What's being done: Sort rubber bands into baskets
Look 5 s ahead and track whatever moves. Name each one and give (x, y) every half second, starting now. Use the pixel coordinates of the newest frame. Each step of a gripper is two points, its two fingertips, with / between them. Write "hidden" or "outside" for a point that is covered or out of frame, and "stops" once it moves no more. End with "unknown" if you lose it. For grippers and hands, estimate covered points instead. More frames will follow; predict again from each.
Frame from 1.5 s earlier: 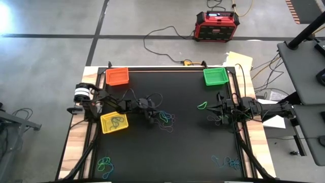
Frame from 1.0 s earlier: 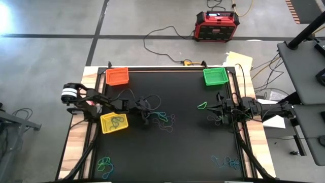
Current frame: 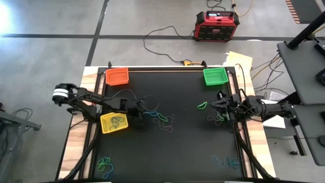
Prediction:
left gripper: (142, 112)/(142, 114) (140, 111)/(140, 115) (138, 109)/(139, 116) (146, 109)/(146, 115) (148, 113)/(148, 114) (130, 116)/(130, 117) (119, 118)/(118, 119) (120, 120)/(119, 122) (120, 119)/(118, 123) (121, 118)/(117, 124) (121, 133)/(114, 141)

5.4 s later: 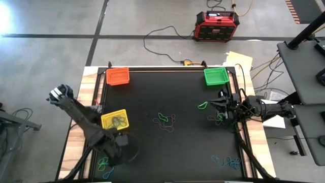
blue rubber band: (108, 170) hidden hidden hidden hidden hidden (117, 165) (122, 135) hidden hidden hidden
left gripper: (121, 154)/(110, 161) (117, 161)/(107, 167) (114, 167)/(104, 172) (112, 168)/(106, 171) (110, 169)/(108, 170) (112, 168)/(110, 169) (116, 164)/(114, 165) (120, 134)/(119, 135) (119, 128)/(118, 129) (118, 123)/(117, 124) (118, 121)/(117, 122)

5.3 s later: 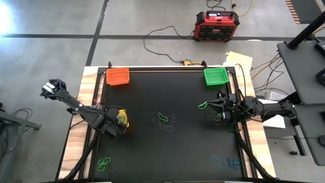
left gripper: (119, 121)/(118, 123) (120, 119)/(116, 126) (121, 119)/(116, 127) (123, 119)/(116, 128) (125, 121)/(118, 131) (128, 121)/(123, 132) (133, 125)/(137, 134) (139, 130)/(144, 139) stops
right gripper: (206, 103)/(206, 102) (205, 104)/(205, 102) (204, 109)/(203, 104) (203, 119)/(201, 113) (203, 137)/(198, 131) (209, 155)/(204, 147) (218, 166)/(211, 158) (217, 168)/(210, 162) (215, 167)/(210, 162) (213, 166)/(209, 162) (211, 164)/(209, 162)

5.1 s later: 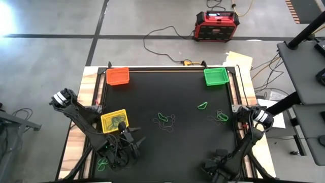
blue rubber band: hidden hidden hidden hidden (176, 148) hidden hidden hidden (175, 145) (174, 146) (152, 138)
left gripper: (141, 128)/(146, 137) (140, 131)/(145, 140) (139, 133)/(143, 143) (136, 138)/(140, 148) (136, 140)/(138, 151) (141, 140)/(142, 151) (149, 139)/(148, 151) (158, 141)/(158, 149) (168, 143)/(167, 147) (169, 143)/(168, 145) (149, 135)/(149, 137)
right gripper: (210, 164)/(209, 162) (202, 162)/(201, 160) (194, 160)/(193, 159) (181, 152)/(180, 150) (173, 145)/(172, 143) (172, 144)/(171, 143) (172, 144)/(171, 143) (174, 145)/(173, 143) (176, 146)/(175, 144) (177, 148)/(176, 143) (178, 149)/(175, 143)

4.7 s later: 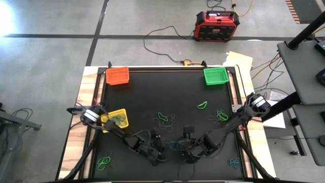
blue rubber band: (174, 146) (138, 133) hidden hidden hidden hidden hidden hidden (118, 121) stops
left gripper: (167, 143)/(167, 145) (137, 130)/(137, 132) (119, 120)/(118, 122) (118, 121)/(117, 122) (118, 121)/(117, 123) (120, 119)/(116, 124) (123, 118)/(117, 126) (129, 119)/(124, 129) (149, 130)/(149, 140) (158, 130)/(158, 141) (158, 132)/(159, 142)
right gripper: (178, 149)/(175, 143) (178, 149)/(176, 142) (177, 149)/(175, 142) (175, 147)/(173, 140) (174, 146)/(171, 139) (173, 145)/(171, 138) (174, 145)/(171, 137) (178, 145)/(175, 138) (195, 153)/(191, 146) (231, 166)/(225, 160) (235, 165)/(230, 161)

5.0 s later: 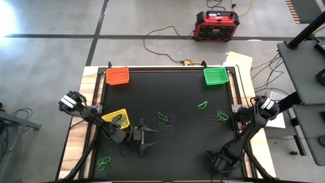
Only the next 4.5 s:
blue rubber band: hidden hidden hidden hidden hidden (167, 129) (166, 113) (164, 105) stops
left gripper: (158, 132)/(159, 142) (158, 132)/(159, 142) (156, 135)/(156, 146) (153, 138)/(153, 149) (150, 140)/(150, 151) (149, 138)/(149, 149) (151, 130)/(151, 140) (153, 117)/(154, 127) (155, 107)/(156, 117) (160, 102)/(161, 112)
right gripper: (235, 165)/(230, 161) (233, 163)/(232, 162) (217, 156)/(216, 155) (202, 149)/(201, 148) (185, 141)/(185, 140) (170, 129)/(170, 128) (170, 113)/(169, 112) (167, 106)/(167, 104) (171, 107)/(170, 102) (179, 115)/(177, 107)

